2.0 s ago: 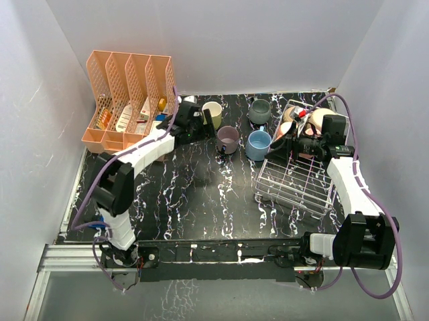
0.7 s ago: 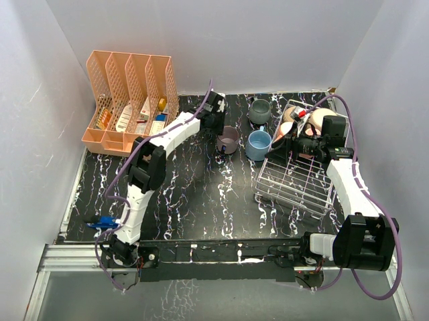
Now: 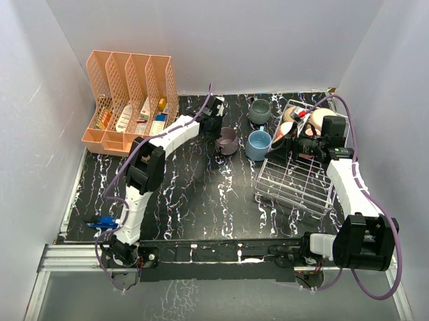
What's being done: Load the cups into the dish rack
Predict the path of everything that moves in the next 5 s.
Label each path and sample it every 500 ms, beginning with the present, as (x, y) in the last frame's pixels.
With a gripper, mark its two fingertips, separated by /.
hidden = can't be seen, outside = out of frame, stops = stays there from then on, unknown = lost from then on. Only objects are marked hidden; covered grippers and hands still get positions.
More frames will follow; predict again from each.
purple mug with black handle: (227, 141) (215, 148) (200, 159) (198, 160) (201, 152) (213, 149) (216, 136) (225, 134) (229, 134) (232, 134) (234, 135)
robot's left gripper: (217, 138)/(218, 138) (204, 145)/(205, 145) (188, 159)/(189, 159) (190, 158)/(191, 158) (195, 151)/(195, 151) (207, 147)/(207, 147) (210, 135)/(210, 135) (219, 133)/(219, 133) (224, 134)/(225, 133) (226, 134)/(226, 134) (228, 137)/(229, 137)
robot's right gripper: (265, 154)/(271, 145) (263, 157)/(269, 148) (262, 163)/(264, 153) (260, 171)/(260, 157) (245, 173)/(243, 162) (237, 169)/(235, 163) (235, 165)/(232, 162) (234, 157)/(230, 155) stops

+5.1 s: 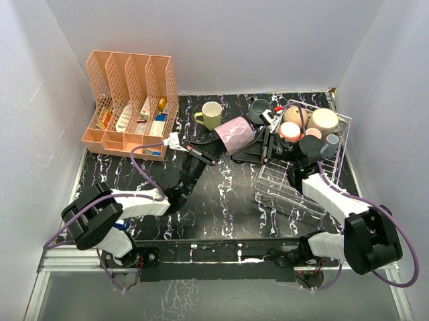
purple mug with black handle: (235, 136) (235, 134) (239, 134) (245, 133) (261, 126) (280, 127) (293, 137) (291, 155) (285, 157) stops
robot's left gripper: (229, 137)/(229, 137) (229, 139)/(231, 138) (220, 146)/(223, 145) (201, 152)/(208, 153) (176, 132)/(195, 131) (158, 153)/(180, 157) (151, 161)/(174, 166) stops
robot's right gripper: (231, 156)/(230, 156) (232, 156)/(231, 156) (235, 154)/(235, 154) (243, 153)/(243, 153) (255, 145)/(256, 144) (280, 141)/(282, 141) (294, 154)/(296, 153) (294, 171)/(297, 170) (290, 172)/(292, 171) (288, 169)/(291, 168) (289, 168)/(292, 167)

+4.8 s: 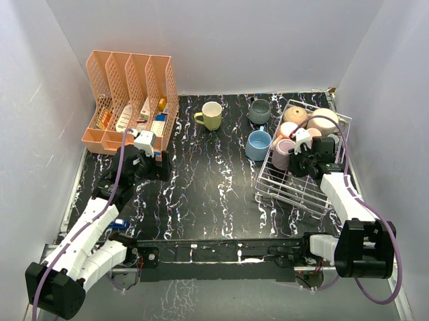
robot's right gripper: (289, 168)/(292, 167) (285, 166)/(290, 165) (277, 171)/(287, 166) (274, 173)/(283, 166) (272, 168)/(280, 160) (283, 163)/(284, 161) (279, 168)/(280, 167) (272, 166)/(273, 165) (273, 162)/(274, 161) (270, 161)/(272, 158) (257, 161)/(260, 156)

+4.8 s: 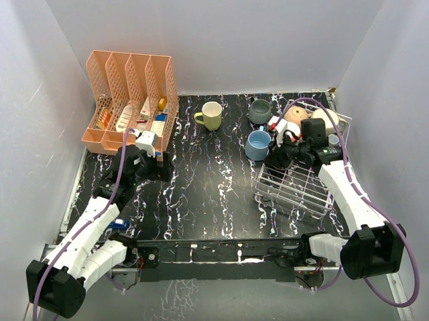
yellow-green mug: (210, 116) (210, 116) (210, 116) (210, 116) (210, 116) (210, 116) (206, 119) (199, 135) (198, 166) (195, 173) (195, 174)
robot's left gripper: (151, 162)/(174, 167) (174, 155)/(189, 153) (186, 111)/(199, 111) (192, 105)/(206, 109) (202, 102)/(208, 104) (206, 108)/(209, 109) (204, 113)/(205, 113) (185, 127)/(187, 127) (187, 161)/(189, 161) (183, 170)/(184, 170) (182, 172)/(185, 171)
robot's right gripper: (263, 160)/(265, 158) (252, 159)/(255, 148) (262, 159)/(266, 148) (262, 161)/(266, 150) (262, 161)/(266, 150) (262, 161)/(266, 150) (262, 161)/(266, 150) (261, 163)/(265, 153) stops

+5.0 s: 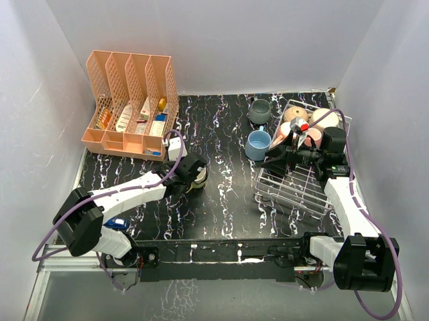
yellow-green mug: (195, 174) (193, 174) (193, 174) (193, 174) (194, 174) (195, 174) (206, 160) (217, 145) (228, 131) (234, 131) (240, 132)
robot's left gripper: (182, 172)/(186, 171) (171, 168)/(192, 168) (177, 160)/(190, 164) (181, 165)/(187, 167) (184, 167)/(189, 168) (185, 170)/(187, 170) (194, 160)/(195, 160) (207, 141)/(207, 140) (218, 130)/(218, 130) (226, 131)/(227, 131) (231, 132)/(232, 132)
robot's right gripper: (261, 163)/(265, 153) (261, 163)/(265, 153) (261, 164)/(264, 153) (261, 163)/(265, 153) (262, 163)/(266, 153) (263, 164)/(267, 153) (260, 161)/(261, 149) (251, 158)/(249, 151) (245, 157)/(245, 156) (244, 150)/(241, 151) (242, 149)/(240, 150)

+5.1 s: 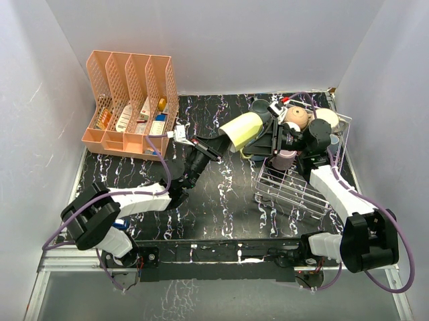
yellow-green mug: (241, 132) (242, 137) (260, 131) (282, 126) (302, 128) (310, 149) (313, 156) (314, 156) (313, 156) (308, 157) (305, 158)
robot's left gripper: (232, 133)/(233, 133) (232, 135)/(236, 135) (208, 153)/(220, 155) (177, 135)/(198, 139) (166, 163)/(187, 170) (159, 159)/(181, 166) stops
robot's right gripper: (242, 150)/(240, 151) (241, 154)/(241, 155) (253, 152)/(253, 152) (280, 136)/(282, 134) (307, 144)/(310, 142) (315, 165)/(318, 164) (315, 170)/(318, 170) (314, 169)/(318, 169) (314, 168)/(317, 168) (308, 169)/(312, 169) (305, 171)/(309, 171)

